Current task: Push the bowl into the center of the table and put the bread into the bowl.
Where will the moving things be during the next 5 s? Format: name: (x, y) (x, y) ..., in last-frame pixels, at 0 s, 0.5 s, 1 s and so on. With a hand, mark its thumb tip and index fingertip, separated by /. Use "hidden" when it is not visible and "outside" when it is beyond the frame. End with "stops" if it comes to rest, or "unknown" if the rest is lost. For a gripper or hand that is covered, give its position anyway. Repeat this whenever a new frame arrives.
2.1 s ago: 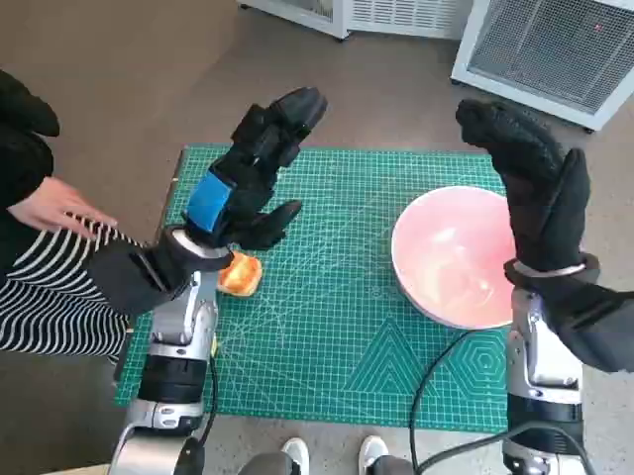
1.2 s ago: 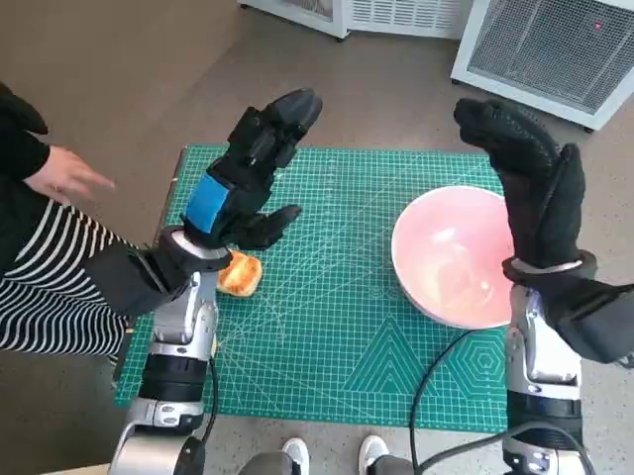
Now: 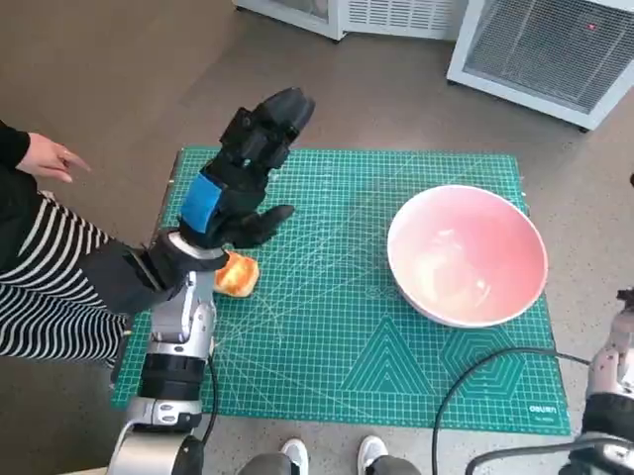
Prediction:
pink bowl: (471, 257) (471, 257) (471, 257) (429, 246) (399, 244) (382, 246) (366, 247) stops
left robot hand: (291, 210)/(302, 95) (285, 207)/(293, 93) (283, 209)/(291, 94) (274, 212)/(279, 98) (269, 216)/(271, 102) (266, 218)/(266, 104) (263, 219)/(262, 106) (277, 215)/(280, 98) (291, 211)/(299, 91) (285, 211)/(303, 87) (233, 218)/(260, 102)
right robot hand: outside (632, 198)/(614, 187) (614, 200)/(565, 188) (554, 194)/(508, 185) (524, 181)/(478, 173) (512, 165)/(463, 157) (500, 149)/(449, 141) (516, 152)/(439, 127) (533, 154)/(430, 114) (532, 156)/(422, 113) (532, 155)/(421, 112)
human hand: (72, 181)/(90, 170) (68, 183)/(90, 173) (70, 177)/(93, 168) (69, 178)/(93, 165) (71, 174)/(94, 162) (74, 167)/(95, 160) (76, 159)/(96, 157) stops

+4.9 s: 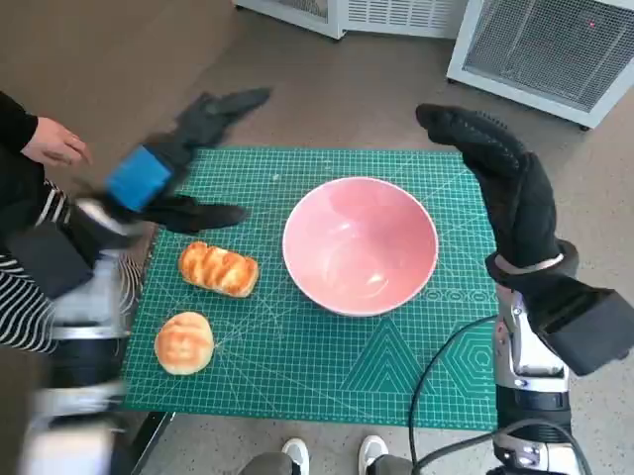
long striped bread: (220, 269) (220, 269) (220, 269) (220, 269) (222, 266) (228, 258) (247, 217) (298, 198) (363, 207) (375, 228) (377, 239)
left robot hand: (245, 214)/(268, 94) (186, 236)/(227, 136) (198, 256)/(238, 174) (211, 277)/(248, 212) (218, 285)/(256, 236) (219, 274)/(258, 238) (234, 236)/(274, 196) (281, 217)/(325, 176) (344, 222)/(395, 191) (352, 239)/(407, 210) (334, 247)/(401, 205)
right robot hand: (531, 154)/(420, 112) (536, 155)/(426, 115) (537, 156)/(427, 116) (537, 156)/(429, 117) (539, 157)/(431, 118) (543, 158)/(435, 119) (547, 158)/(438, 119) (552, 161)/(442, 122) (558, 166)/(448, 125) (566, 173)/(454, 128) (568, 176)/(457, 130)
human hand: (72, 163)/(90, 162) (81, 153)/(102, 144) (79, 158)/(98, 151) (76, 162)/(94, 158) (68, 170)/(87, 169) (52, 184)/(77, 185) outside outside outside outside outside

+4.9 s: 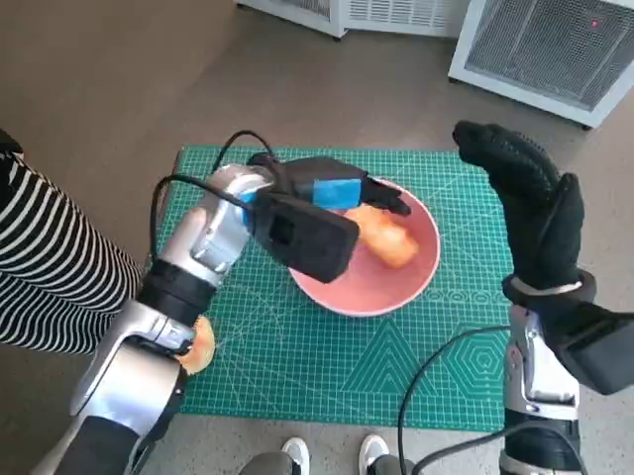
long striped bread: (379, 236) (367, 251) (362, 261) (360, 266) stops
round bread bun: (187, 342) (187, 342) (187, 342) (188, 342) (190, 341) (191, 341) (193, 339) (195, 335) (208, 316) (237, 273) (305, 228)
left robot hand: (345, 246)/(409, 211) (292, 248)/(371, 182) (200, 297)/(268, 218) (149, 334)/(209, 250) (158, 355)/(215, 278) (168, 376)/(221, 305) (177, 377)/(225, 317) (184, 367)/(227, 319) (196, 343)/(239, 302) (215, 300)/(263, 254) (282, 257)/(337, 211)
right robot hand: (570, 176)/(459, 130) (562, 176)/(451, 130) (556, 176)/(444, 131) (552, 175)/(439, 132) (549, 173)/(436, 132) (546, 171)/(434, 132) (546, 170)/(433, 132) (547, 171)/(434, 132) (549, 173)/(435, 134) (553, 177)/(439, 136) (560, 182)/(447, 140)
human hand: outside outside outside outside outside (84, 90)/(93, 91) (87, 89)/(95, 91) (91, 88)/(99, 90) (95, 85)/(104, 87) (100, 82)/(110, 83) (89, 81)/(100, 82)

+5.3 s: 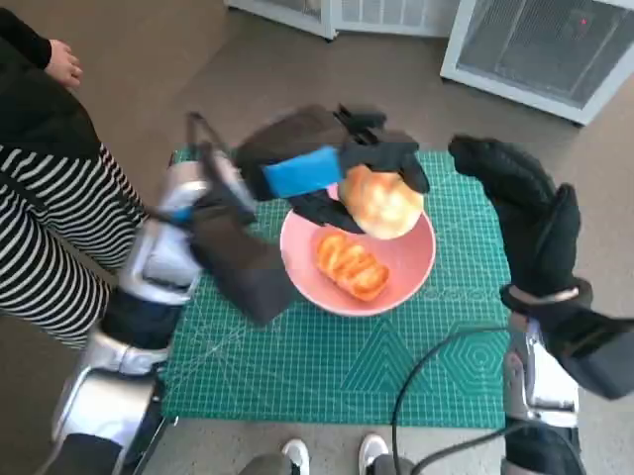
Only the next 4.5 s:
round bread bun: (381, 199) (376, 217) (381, 226) (379, 227) stops
left robot hand: (364, 232)/(426, 189) (362, 243)/(413, 211) (353, 249)/(422, 210) (334, 220)/(388, 149) (315, 191)/(353, 89) (287, 182)/(308, 61) (261, 188)/(266, 58) (268, 191)/(274, 64) (282, 189)/(287, 61) (294, 186)/(304, 58)
right robot hand: (567, 186)/(455, 143) (575, 189)/(464, 143) (582, 189)/(471, 140) (587, 176)/(471, 128) (592, 163)/(471, 116) (585, 144)/(465, 99) (571, 127)/(455, 84) (563, 129)/(454, 85) (567, 129)/(459, 86) (569, 129)/(462, 86)
human hand: (68, 84)/(79, 84) (80, 80)/(92, 82) (78, 85)/(90, 86) (77, 86)/(89, 87) (76, 88)/(88, 89) (73, 89)/(85, 91) (70, 92)/(82, 94) (68, 96)/(78, 99) (55, 113)/(67, 114) (45, 138)/(58, 138)

